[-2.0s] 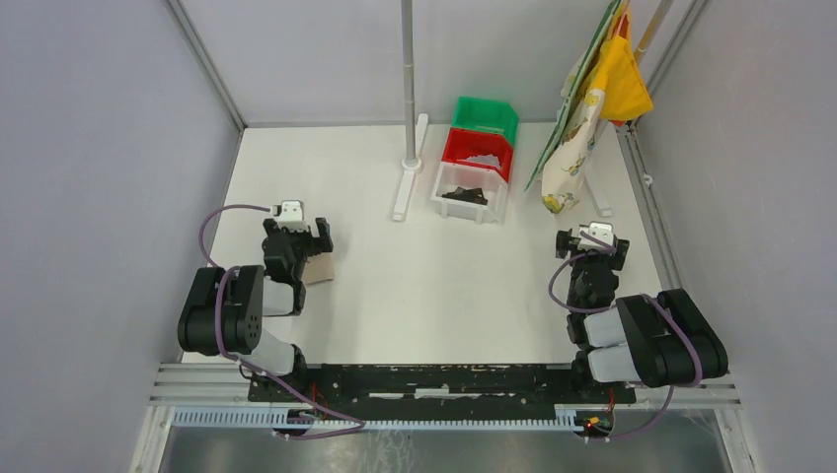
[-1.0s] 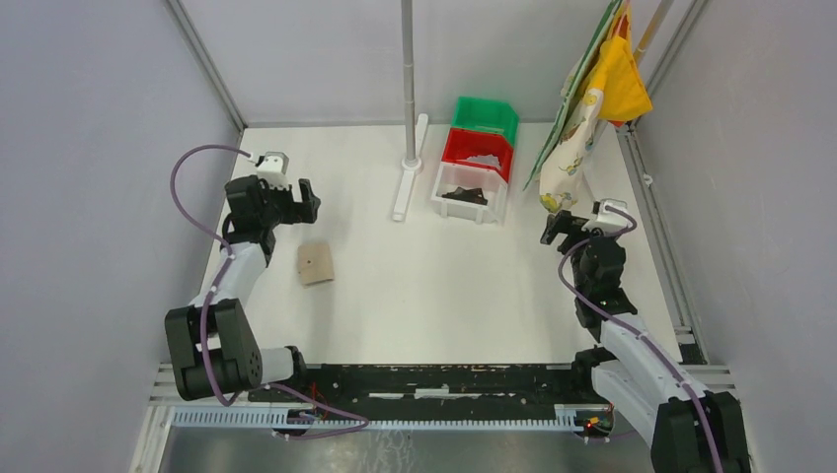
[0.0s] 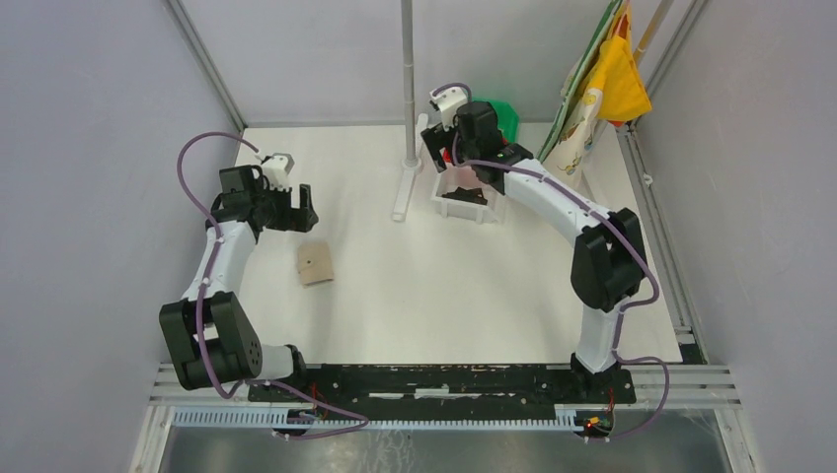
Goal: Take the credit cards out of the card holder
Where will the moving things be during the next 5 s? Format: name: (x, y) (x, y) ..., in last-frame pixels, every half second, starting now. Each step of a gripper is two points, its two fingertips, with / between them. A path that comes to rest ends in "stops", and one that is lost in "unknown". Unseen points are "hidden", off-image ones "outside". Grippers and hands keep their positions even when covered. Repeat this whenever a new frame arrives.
tan card holder: (315, 263) (315, 263) (315, 263) (315, 263) (315, 263) (315, 263) (315, 263) (318, 263) (335, 268) (368, 282) (369, 284)
white plastic bin: (469, 193) (469, 193) (468, 195) (461, 203) (455, 220) (449, 228) stops
red plastic bin: (477, 154) (477, 154) (479, 157) (485, 173) (493, 199) (496, 222) (499, 229) stops
green plastic bin: (485, 122) (485, 122) (490, 124) (514, 143) (532, 176) (546, 215) (552, 230) stops
robot's left gripper: (285, 214)/(316, 218) (289, 218)/(319, 223) (291, 226)/(320, 234) (287, 233)/(315, 245) (286, 235)/(314, 247) (286, 238)/(314, 251) (275, 241)/(303, 255) (278, 258)/(295, 263) (317, 250)/(330, 259) (334, 252)/(353, 267) (299, 220)/(323, 232)
robot's right gripper: (438, 152)/(469, 134) (451, 173)/(476, 155) (465, 177)/(488, 162) (474, 189)/(484, 182) (475, 210)/(483, 206) (470, 224)/(479, 223) (469, 224)/(483, 225) (444, 218)/(482, 216) (422, 234)/(458, 225) (376, 278)/(405, 256) (371, 303)/(399, 282)

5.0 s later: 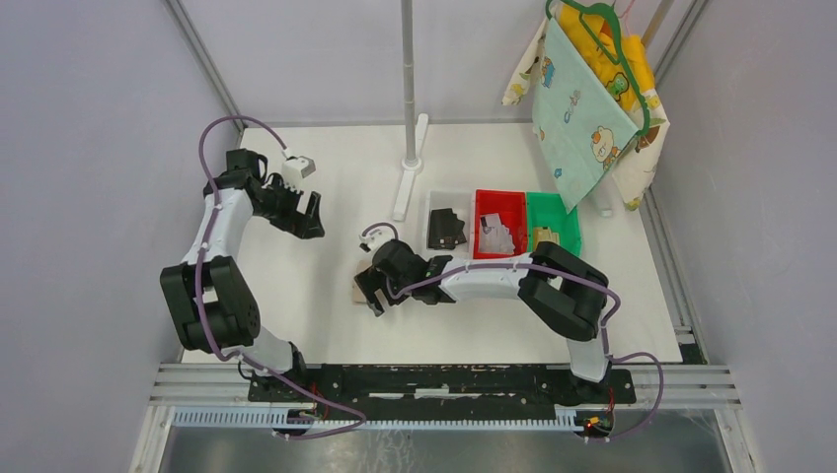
tan card holder: (369, 284) (362, 286) (360, 289) (365, 290) (367, 286) (360, 264) (361, 264) (367, 270) (375, 305) hidden hidden
robot's left gripper: (299, 220)/(323, 232) (286, 223)/(312, 233) (286, 221)/(311, 232) (291, 225)/(315, 235) (331, 241)/(349, 251) (341, 235)/(356, 242) (347, 238)/(357, 243) (341, 229)/(356, 236) (322, 221)/(339, 229) (312, 223)/(331, 234) (310, 218)/(329, 229)
robot's right gripper: (371, 303)/(398, 282) (346, 292)/(375, 275) (349, 298)/(376, 276) (355, 297)/(375, 280) (370, 296)/(388, 278) (358, 269)/(378, 250) (355, 264)/(375, 245) (352, 257)/(373, 237) (358, 265)/(386, 238) (370, 344)/(383, 305) (371, 345)/(383, 308)

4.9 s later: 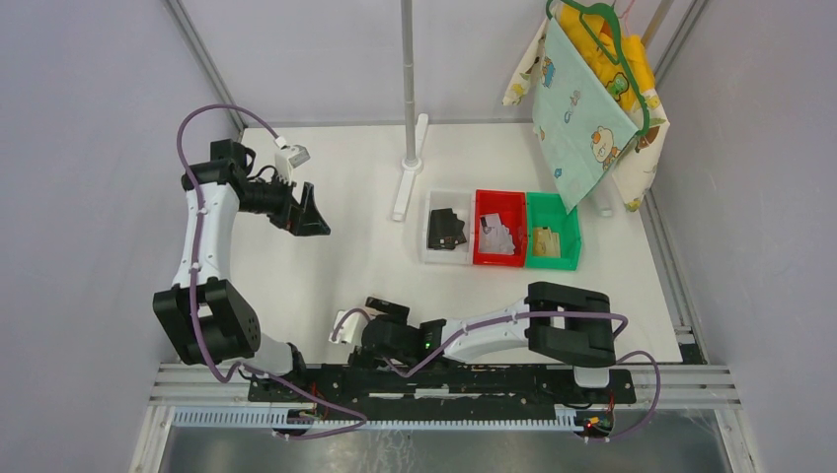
tan card holder: hidden hidden hidden (380, 293) (384, 277) (389, 256) (401, 239) (392, 237) (385, 237) (385, 240) (375, 202)
robot's left gripper: (310, 218)/(329, 230) (313, 224)/(330, 238) (342, 253)/(339, 288) (366, 260)/(357, 290) (366, 262)/(359, 289) (372, 258)/(372, 261) (394, 234)/(394, 236) (389, 225)/(391, 238) (384, 245)/(383, 262) (381, 259)/(381, 262) (367, 214)/(369, 217)
robot's right gripper: (372, 345)/(383, 308) (386, 310)/(392, 299) (392, 287)/(392, 287) (385, 294)/(385, 294) (380, 282)/(380, 282) (385, 280)/(393, 254) (407, 243)/(417, 214) (404, 226)/(404, 223) (391, 228)/(391, 226) (389, 232)/(392, 217) (408, 208)/(433, 203)

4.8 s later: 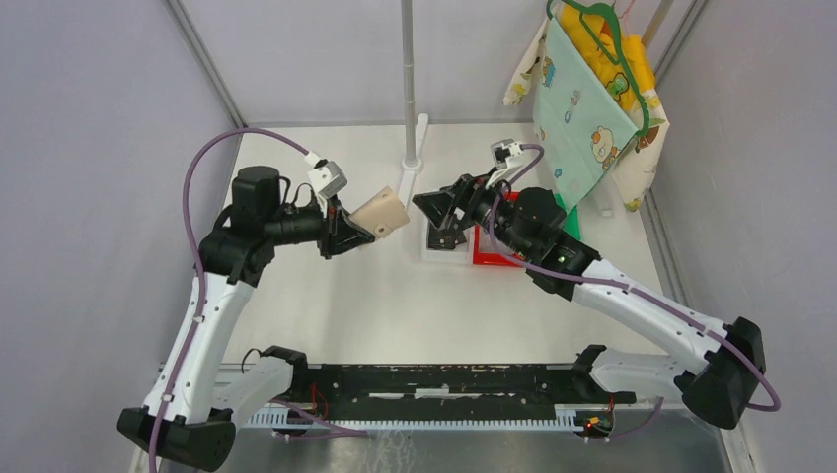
tan card holder: (379, 214) (370, 188) (370, 195) (370, 200) (370, 203) (371, 192) (370, 187) (369, 188) (370, 189) (367, 199) (363, 207)
robot's left gripper: (373, 232)/(375, 235) (364, 204)/(367, 207) (365, 213)/(368, 217) (361, 211)/(363, 216) (358, 212)/(361, 217) (366, 203)/(369, 208) (361, 199)/(364, 203) (354, 198)/(357, 201) (361, 202)/(364, 207) (359, 205)/(362, 210) (356, 208)/(358, 213)
robot's right gripper: (414, 198)/(438, 190) (377, 214)/(400, 212) (366, 210)/(384, 211) (367, 211)/(371, 212) (370, 216)/(370, 216) (398, 219)/(398, 219) (374, 210)/(398, 209) (357, 191)/(380, 192) (382, 210)/(399, 212) (376, 205)/(388, 210) (370, 210)/(380, 218)

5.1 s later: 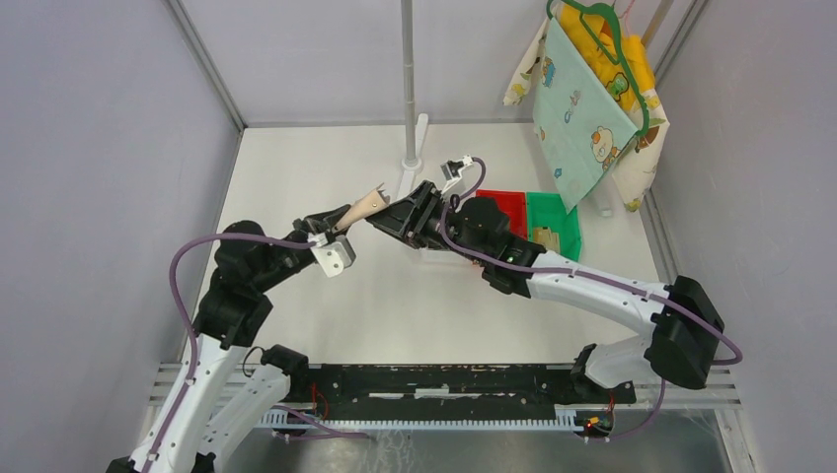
tan card holder: (362, 209) (361, 227) (354, 217) (347, 203) (352, 201) (364, 204) (377, 215) (395, 214) stops
robot's left gripper: (355, 209)/(357, 214) (350, 222)/(351, 226) (344, 213)/(345, 217) (337, 203)/(340, 207) (344, 209)/(347, 213) (356, 213)/(358, 218) (371, 226)/(373, 231) (391, 229)/(392, 234) (393, 235)/(394, 239) (393, 237)/(394, 241) (395, 228)/(396, 233)
robot's right gripper: (367, 213)/(376, 220) (367, 229)/(373, 236) (354, 216)/(357, 224) (346, 201)/(346, 202) (356, 205)/(356, 205) (370, 209)/(370, 209) (395, 209)/(395, 209) (400, 229)/(413, 213) (430, 221)/(447, 194) (423, 233)/(430, 206) (419, 246)/(423, 224)

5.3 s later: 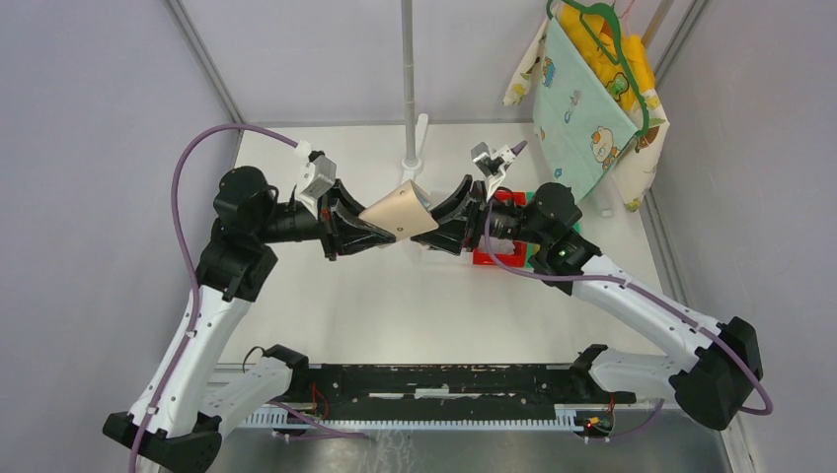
tan card holder: (399, 213) (415, 219) (407, 258) hidden hidden hidden (384, 247) (391, 253) (397, 259) (401, 261) (404, 263)
robot's left gripper: (395, 230)/(396, 235) (388, 206)/(397, 247) (382, 220)/(396, 256) (379, 225)/(397, 257) (394, 233)/(406, 261) (395, 230)/(396, 231) (387, 227)/(392, 235) (395, 255)/(395, 255) (398, 253)/(398, 253) (403, 250)/(403, 250) (403, 257)/(403, 257)
robot's right gripper: (412, 234)/(413, 223) (419, 199)/(419, 199) (422, 215)/(422, 215) (397, 198)/(397, 198) (393, 204)/(393, 204) (400, 205)/(400, 205) (398, 219)/(398, 219) (390, 240)/(414, 220) (444, 258)/(474, 227) (439, 294)/(454, 256) (426, 295)/(432, 261)

